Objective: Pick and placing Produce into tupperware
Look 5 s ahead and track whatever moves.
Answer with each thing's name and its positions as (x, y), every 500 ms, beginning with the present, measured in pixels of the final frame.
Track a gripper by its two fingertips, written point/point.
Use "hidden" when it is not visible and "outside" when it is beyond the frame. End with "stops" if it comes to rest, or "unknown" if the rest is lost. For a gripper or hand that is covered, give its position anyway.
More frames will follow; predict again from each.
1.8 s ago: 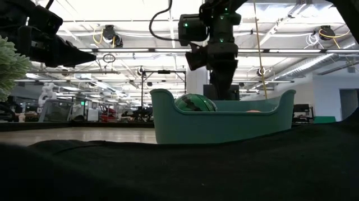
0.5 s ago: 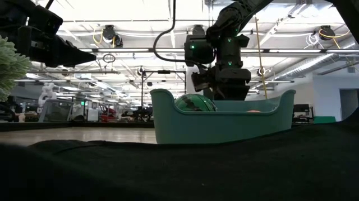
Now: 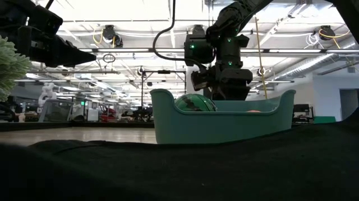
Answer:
red toy apple: hidden hidden hidden hidden (215, 62) (222, 47) (228, 31) (228, 15) (231, 29) (232, 54) (229, 63)
robot's right gripper: (233, 124)/(226, 127) (232, 124)/(227, 127) (231, 124)/(226, 127) (219, 97)/(215, 102) (211, 55)/(210, 65) (220, 52)/(218, 63) (226, 28)/(223, 43) (226, 8)/(218, 29) (238, 25)/(219, 45) (235, 42)/(216, 61) (234, 53)/(214, 71)

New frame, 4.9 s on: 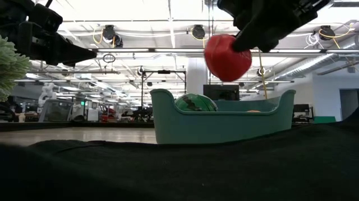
red toy apple: (228, 58) (234, 86) (236, 93) (236, 94) (235, 95) (235, 96) (235, 97) (236, 104) stops
teal plastic bin: (222, 119) (223, 119) (224, 119) (226, 119) (228, 119) stops
robot's left gripper: (96, 55)/(95, 55) (96, 55)/(95, 55) (96, 56)/(95, 55) (96, 56)/(95, 55) (96, 56)/(95, 55) (96, 56)/(95, 55) (96, 56)/(95, 55) (95, 55)/(94, 54) (93, 50)/(93, 50) (94, 49)/(94, 49) (94, 48)/(94, 48)
robot's right gripper: (232, 50)/(213, 68) (240, 80)/(217, 94) (242, 91)/(218, 102) (241, 90)/(218, 102) (241, 89)/(218, 103) (243, 90)/(218, 104) (239, 75)/(215, 91) (234, 27)/(214, 47) (233, 24)/(224, 31) (227, 23)/(227, 23) (252, 23)/(252, 23)

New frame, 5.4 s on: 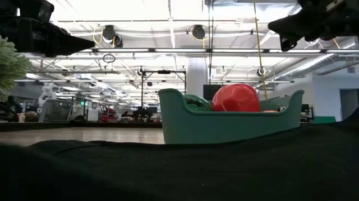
robot's left gripper: (94, 44)/(94, 44) (92, 44)/(92, 44) (86, 29)/(86, 29) (80, 32)/(80, 32) (79, 40)/(79, 40) (79, 40)/(79, 40) (82, 43)/(82, 43) (79, 45)/(79, 45) (82, 50)/(82, 50) stops
robot's right gripper: (268, 23)/(268, 23) (277, 21)/(277, 21) (283, 18)/(283, 18) (288, 21)/(288, 21) (291, 24)/(291, 24) (285, 29)/(285, 29) (288, 29)/(288, 29) stops

